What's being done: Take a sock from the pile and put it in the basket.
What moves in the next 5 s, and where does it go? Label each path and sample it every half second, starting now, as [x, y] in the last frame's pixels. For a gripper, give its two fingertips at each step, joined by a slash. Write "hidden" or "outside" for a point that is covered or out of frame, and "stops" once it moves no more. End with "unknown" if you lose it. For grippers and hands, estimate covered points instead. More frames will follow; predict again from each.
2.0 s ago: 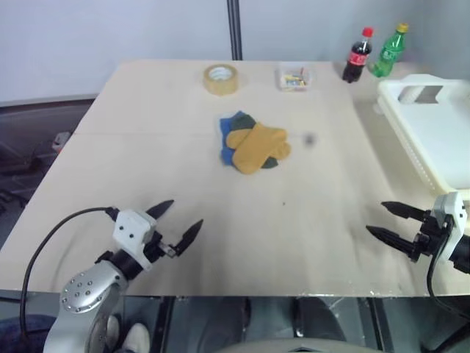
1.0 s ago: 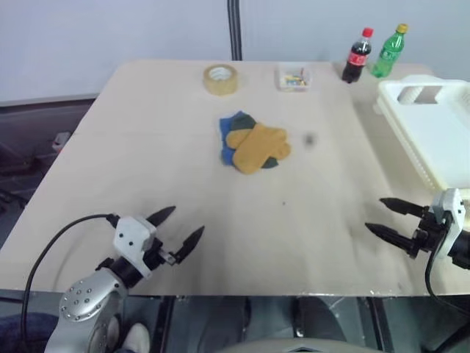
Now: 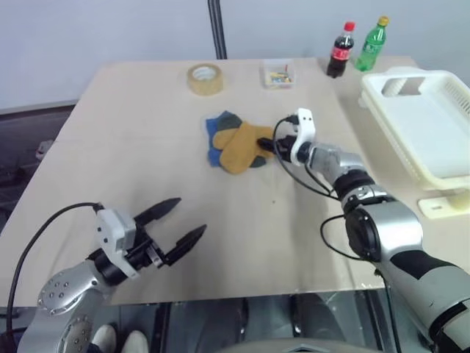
mustard yellow sock: [245, 147] [242, 147] [242, 147] [242, 147] [245, 148] [259, 154] [311, 190] [303, 202] stops
mustard yellow sock: [246, 143] [244, 143] [244, 143] [244, 143] [244, 143] [247, 142] [247, 142] [246, 142] [244, 143] [245, 141] [261, 146]
left gripper: [181, 198]/[207, 224] [179, 202]/[206, 227] [178, 203]/[205, 227] [179, 198]/[206, 223] [180, 198]/[207, 223] [181, 201]/[208, 226] [197, 196]/[219, 224] [214, 189]/[231, 218] [209, 191]/[228, 218] [192, 188]/[216, 213] [202, 183]/[226, 206]
right gripper: [256, 142]/[261, 139] [257, 135]/[262, 132] [253, 136]/[258, 134] [248, 157]/[257, 146] [255, 152]/[258, 149] [269, 157]/[273, 154] [320, 196]/[328, 186] [280, 219]/[305, 210] [301, 190]/[325, 169] [263, 149]/[267, 146] [283, 152]/[286, 149]

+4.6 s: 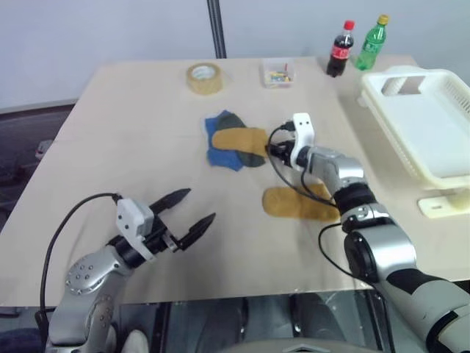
mustard yellow sock: [245, 141] [265, 148] [284, 154] [300, 159] [300, 158] [299, 157] [296, 156] [296, 156] [304, 174] [309, 199] [308, 199]
left gripper: [191, 188]/[216, 213] [204, 181]/[228, 204] [218, 175]/[240, 194] [239, 168]/[260, 182] [276, 163]/[294, 163] [271, 163]/[281, 164] [271, 154]/[279, 154] [263, 154]/[268, 155] [271, 175]/[276, 176] [276, 204]/[282, 205] [274, 208]/[284, 211]
right gripper: [265, 148]/[268, 146] [288, 153]/[291, 150] [310, 158]/[313, 155] [327, 161]/[330, 158] [320, 160]/[323, 157] [319, 162]/[322, 159] [319, 163]/[322, 160] [326, 161]/[329, 158] [335, 172]/[338, 170] [339, 195]/[347, 189] [330, 199]/[346, 187]

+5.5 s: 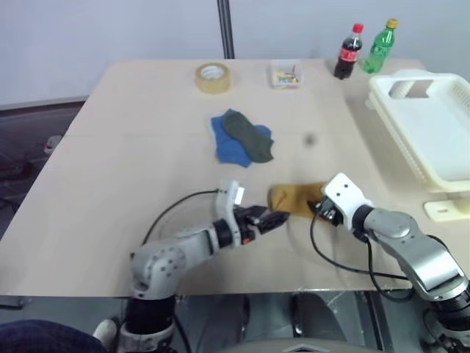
mustard yellow sock: [308, 202] [310, 202] [310, 202] [310, 201] [309, 201] [311, 202] [315, 202] [319, 202] [322, 200] [323, 201] [326, 204]
mustard yellow sock: [308, 200] [311, 201] [311, 201] [311, 200] [310, 199] [311, 200] [315, 200] [319, 199] [322, 198] [324, 199] [327, 202]
left gripper: [268, 208]/[290, 214] [271, 199]/[283, 199] [281, 195]/[286, 188] [278, 188]/[284, 179] [275, 182]/[282, 169] [278, 194]/[286, 184] [301, 195]/[306, 181] [306, 187]/[309, 168] [314, 182]/[317, 161] [321, 183]/[325, 163] [327, 187]/[332, 170]
right gripper: [307, 203]/[317, 197] [308, 203]/[318, 198] [307, 203]/[317, 197] [306, 202]/[316, 197] [305, 201]/[315, 196] [306, 201]/[315, 196] [307, 202]/[315, 196] [309, 203]/[316, 196] [310, 204]/[316, 196] [311, 204]/[318, 196] [319, 205]/[328, 195]

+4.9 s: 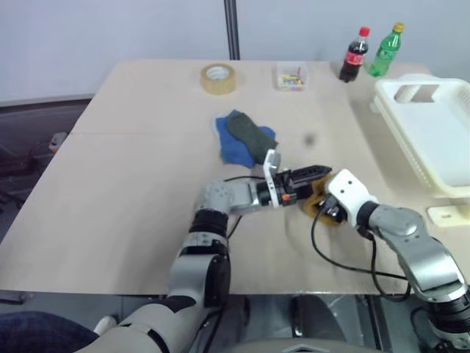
mustard yellow sock: [325, 201] [330, 213] [332, 213] [338, 217] [338, 217] [335, 217] [327, 215] [332, 207] [350, 189] [443, 116] [444, 135]
mustard yellow sock: [325, 199] [331, 210] [333, 210] [339, 215] [340, 215] [336, 215] [328, 213] [333, 206] [350, 188] [444, 115] [444, 133]
left gripper: [327, 186]/[332, 169] [327, 190]/[333, 174] [329, 190]/[336, 173] [343, 210]/[351, 199] [343, 208]/[351, 196] [340, 205]/[348, 193] [336, 202]/[344, 191] [302, 190]/[316, 212] [297, 181]/[311, 216] [301, 163]/[321, 198] [306, 160]/[326, 196]
right gripper: [315, 205]/[323, 196] [336, 206]/[350, 189] [350, 229]/[364, 214] [354, 220]/[368, 205] [343, 208]/[365, 204] [337, 214]/[363, 218] [329, 215]/[334, 215] [336, 211]/[340, 210] [352, 193]/[357, 191] [444, 123]/[448, 120] [457, 123]/[460, 117]

